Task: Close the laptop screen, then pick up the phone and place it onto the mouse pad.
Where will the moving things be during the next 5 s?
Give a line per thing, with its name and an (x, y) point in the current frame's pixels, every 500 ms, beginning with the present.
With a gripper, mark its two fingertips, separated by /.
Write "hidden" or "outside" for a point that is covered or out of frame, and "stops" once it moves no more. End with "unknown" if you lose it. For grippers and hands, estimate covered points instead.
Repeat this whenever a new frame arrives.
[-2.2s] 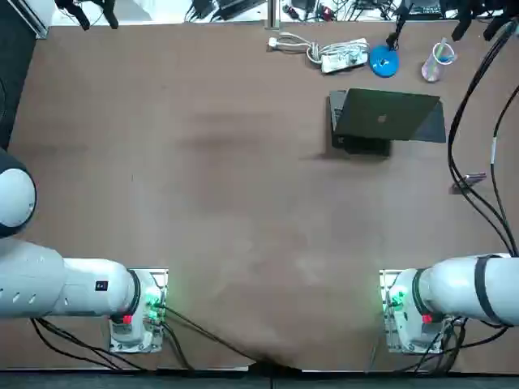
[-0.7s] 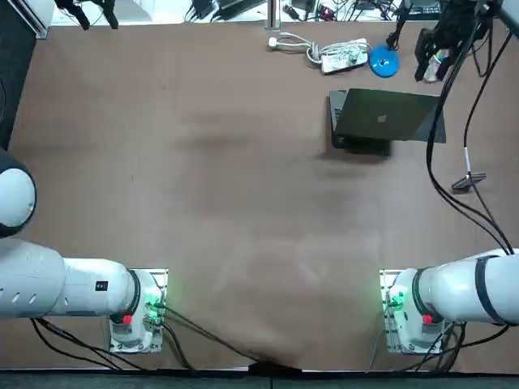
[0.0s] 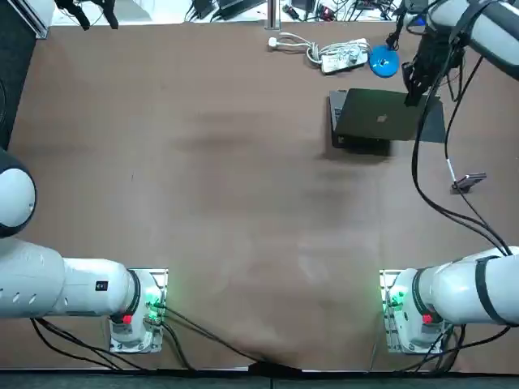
grey laptop: (383, 114) (382, 113) (381, 110) (378, 106) (375, 101) (370, 106) (367, 115) stops
right gripper: (408, 105)/(414, 105) (399, 104)/(404, 104) (392, 98)/(398, 99) (388, 98)/(393, 99) (384, 98)/(388, 98) (379, 103)/(384, 103) (387, 96)/(392, 96) (416, 88)/(420, 89) (441, 99)/(445, 101) (457, 114)/(460, 116) (469, 136)/(472, 140)

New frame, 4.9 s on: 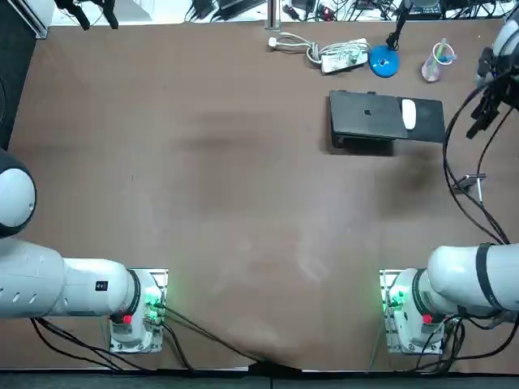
small lavender folding phone: (470, 181) (470, 181) (470, 181) (470, 181) (470, 181) (470, 180) (470, 177) (458, 130) (443, 108) (439, 105) (435, 102)
right gripper: (469, 135)/(471, 138) (471, 143)/(474, 153) (473, 151)/(477, 168) (475, 159)/(480, 183) (472, 164)/(477, 185) (469, 171)/(472, 185) (469, 169)/(471, 182) (457, 124)/(460, 135) (441, 104)/(444, 116) (438, 101)/(440, 113) (434, 98)/(436, 110)

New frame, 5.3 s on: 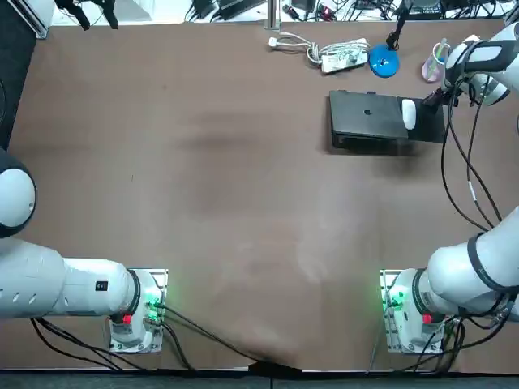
small lavender folding phone: (433, 100) (430, 100) (430, 102) (430, 109) (430, 112) stops
right gripper: (431, 96)/(434, 108) (429, 96)/(431, 108) (429, 95)/(432, 108) (435, 89)/(437, 109) (442, 79)/(440, 101) (449, 65)/(441, 86) (458, 49)/(447, 66) (456, 30)/(446, 47) (442, 33)/(459, 30) (437, 36)/(465, 31) (443, 43)/(474, 38)

